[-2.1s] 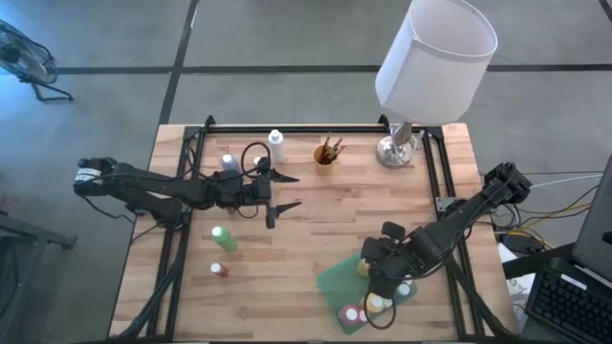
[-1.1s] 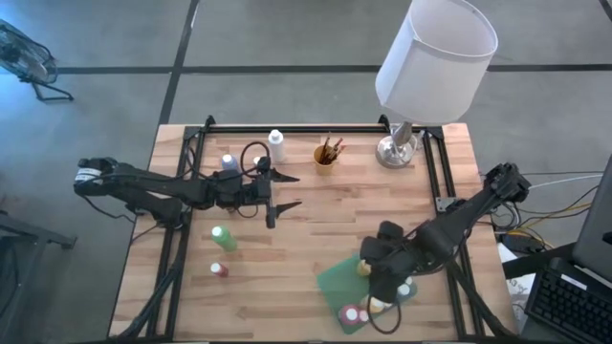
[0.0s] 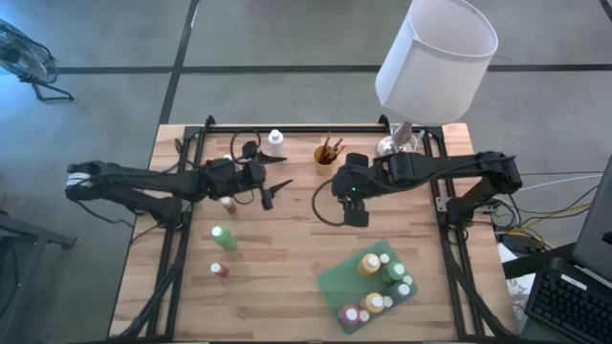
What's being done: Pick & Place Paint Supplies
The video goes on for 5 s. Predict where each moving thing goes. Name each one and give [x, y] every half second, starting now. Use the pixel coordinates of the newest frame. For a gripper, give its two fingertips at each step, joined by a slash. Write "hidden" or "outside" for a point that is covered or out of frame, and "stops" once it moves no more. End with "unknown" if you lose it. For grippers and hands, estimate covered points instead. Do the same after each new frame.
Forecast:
robot's left gripper: [287, 159]/[293, 179] [263, 147]/[270, 169] [254, 140]/[261, 161] [252, 137]/[258, 152] [250, 139]/[258, 152] [244, 143]/[252, 156] [231, 172]/[239, 185] [218, 222]/[226, 234] [205, 254]/[216, 263] [207, 261]/[220, 270] [207, 273]/[219, 282]
robot's right gripper: [340, 202]/[340, 188] [338, 191]/[338, 180] [331, 170]/[332, 161] [330, 163]/[331, 158] [327, 157]/[328, 154] [328, 160]/[329, 155] [329, 163]/[330, 153] [328, 164]/[330, 151] stops

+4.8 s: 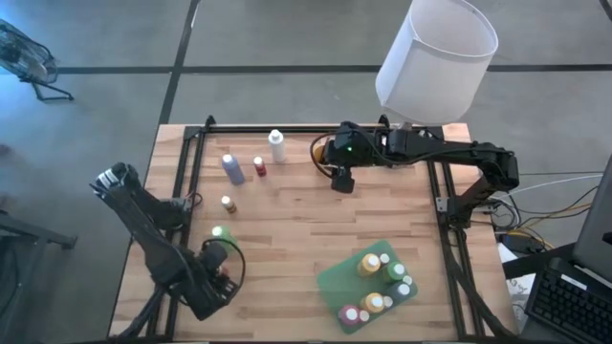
small red paint bottle with white cap: [219, 270] [219, 270] [219, 270] [219, 270] [219, 270] [219, 270] [220, 270] [246, 271] [265, 226] [285, 181] [295, 169]
robot's left gripper: [211, 275]/[223, 284] [204, 266]/[216, 274] [210, 266]/[222, 273] [211, 265]/[223, 273] [211, 266]/[222, 273] [213, 267]/[220, 272] [212, 273]/[218, 278] [236, 264]/[241, 271] [261, 213]/[264, 220] [276, 174]/[279, 181] [285, 163]/[288, 170]
robot's right gripper: [325, 167]/[328, 151] [325, 169]/[328, 152] [325, 168]/[328, 152] [325, 165]/[328, 150] [324, 165]/[327, 148] [324, 163]/[326, 150] [324, 163]/[326, 151] [324, 178]/[324, 167] [333, 193]/[331, 182] [323, 197]/[322, 186] [314, 185]/[315, 169]

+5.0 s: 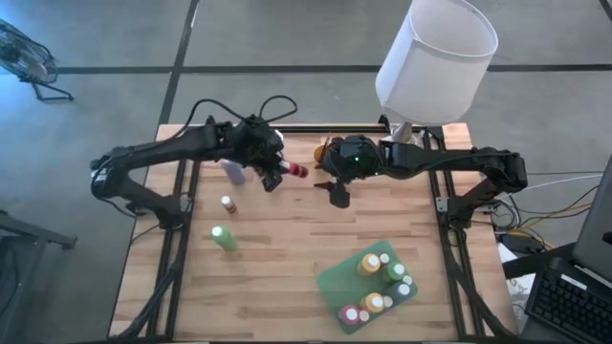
small red paint bottle with white cap: [295, 169] [303, 167] [309, 165] [309, 162] [310, 160] [310, 160] [310, 160] [310, 160] [310, 160] [310, 160] [317, 159]
robot's left gripper: [285, 163]/[288, 170] [293, 161]/[296, 168] [299, 159]/[302, 166] [303, 156]/[304, 163] [302, 156]/[304, 163] [303, 156]/[304, 163] [303, 157]/[304, 164] [303, 156]/[304, 164] [302, 156]/[304, 164] [302, 156]/[304, 164] [291, 142]/[297, 160]
robot's right gripper: [314, 185]/[315, 169] [315, 187]/[317, 164] [311, 179]/[314, 158] [312, 171]/[315, 154] [312, 165]/[314, 158] [312, 166]/[314, 158] [312, 170]/[314, 156] [312, 169]/[314, 158] [312, 167]/[313, 159] [312, 167]/[313, 159] [317, 166]/[319, 159]

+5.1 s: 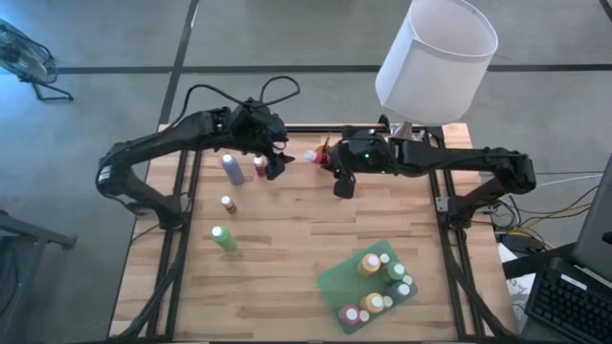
small red paint bottle with white cap: [318, 159] [337, 167] [336, 167] [335, 167] [335, 167] [335, 166] [334, 167] [334, 167] [334, 167] [332, 167] [321, 167]
robot's left gripper: [287, 141]/[293, 159] [298, 148]/[304, 164] [312, 148]/[314, 167] [321, 149]/[323, 168] [321, 149]/[324, 166] [324, 154]/[325, 174] [344, 159]/[342, 179] [345, 161]/[344, 177] [344, 165]/[343, 175] [344, 165]/[343, 175] [325, 165]/[325, 175]
robot's right gripper: [321, 166]/[322, 158] [332, 176]/[333, 168] [331, 176]/[331, 168] [326, 176]/[327, 168] [326, 176]/[326, 167] [326, 175]/[326, 167] [326, 176]/[326, 167] [326, 176]/[326, 167] [326, 177]/[326, 167] [326, 178]/[326, 166] [327, 190]/[328, 172]

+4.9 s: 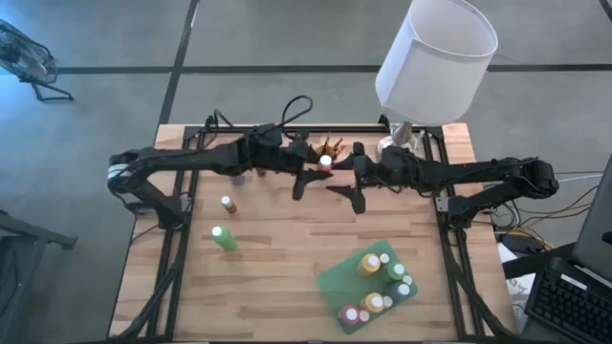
small red paint bottle with white cap: [325, 166] [303, 169] [310, 173] [308, 178] [308, 181] [308, 181] [308, 181] [308, 181] [318, 180] [338, 201] [340, 218]
robot's left gripper: [333, 164]/[332, 174] [305, 168]/[307, 177] [314, 174]/[315, 183] [312, 178]/[313, 187] [311, 179]/[312, 188] [311, 179]/[311, 188] [310, 180]/[311, 189] [310, 179]/[311, 188] [302, 169]/[304, 187] [299, 159]/[302, 178] [291, 167]/[295, 183]
robot's right gripper: [326, 187]/[327, 169] [332, 190]/[333, 170] [328, 185]/[329, 164] [318, 193]/[316, 174] [313, 191]/[312, 172] [310, 187]/[309, 175] [310, 183]/[309, 176] [310, 183]/[310, 176] [321, 181]/[320, 174] [342, 201]/[341, 193] [344, 217]/[345, 210]

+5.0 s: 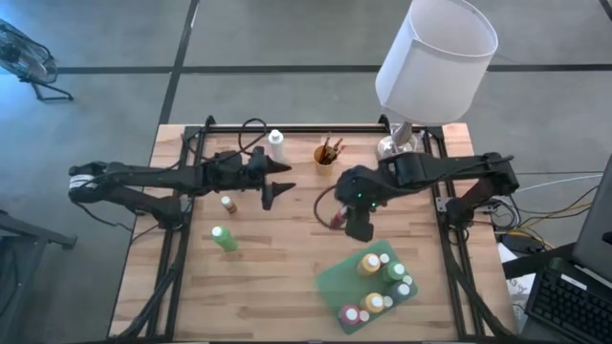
robot's right gripper: [344, 217]/[345, 210] [344, 244]/[345, 237] [343, 259]/[345, 252] [348, 271]/[350, 263] [351, 268]/[353, 261] [351, 268]/[353, 261] [348, 269]/[350, 262] [350, 270]/[352, 263] [352, 270]/[353, 263] [350, 274]/[353, 259] [349, 274]/[352, 257]

